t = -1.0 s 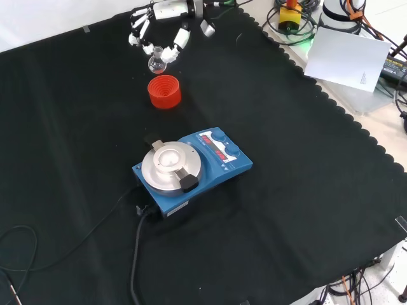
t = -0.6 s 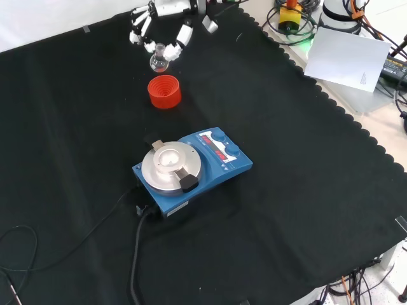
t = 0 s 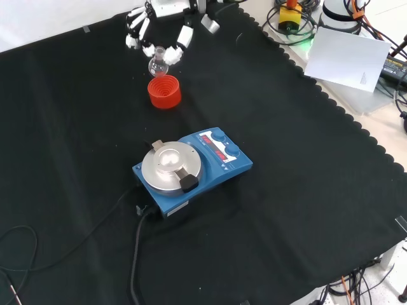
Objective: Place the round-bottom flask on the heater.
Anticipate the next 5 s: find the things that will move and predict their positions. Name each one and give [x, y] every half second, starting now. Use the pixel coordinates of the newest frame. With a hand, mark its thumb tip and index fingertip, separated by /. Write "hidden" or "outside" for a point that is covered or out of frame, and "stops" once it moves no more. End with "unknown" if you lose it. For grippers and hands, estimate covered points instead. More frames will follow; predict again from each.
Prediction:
clear round-bottom glass flask: [158, 64] [164, 79] [165, 90] [164, 102] [167, 115] [170, 125] [172, 133] [173, 141] [172, 145] [171, 149] [170, 151]
white and black robot hand: [167, 58]/[152, 53] [173, 72]/[157, 70] [176, 82]/[158, 80] [175, 94]/[157, 93] [178, 106]/[160, 106] [182, 116]/[164, 117] [182, 123]/[165, 126] [183, 131]/[166, 134] [182, 135]/[165, 139] [181, 139]/[163, 142] [179, 140]/[163, 144]

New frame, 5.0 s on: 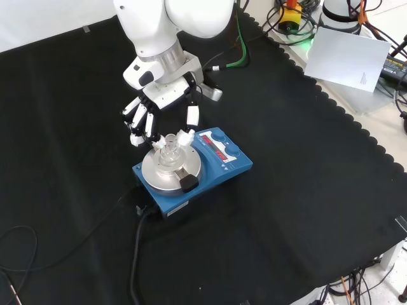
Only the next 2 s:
white and black robot hand: [179, 140]/[163, 144] [180, 143]/[163, 147] [182, 141]/[159, 145] [185, 136]/[153, 140] [188, 130]/[146, 135]

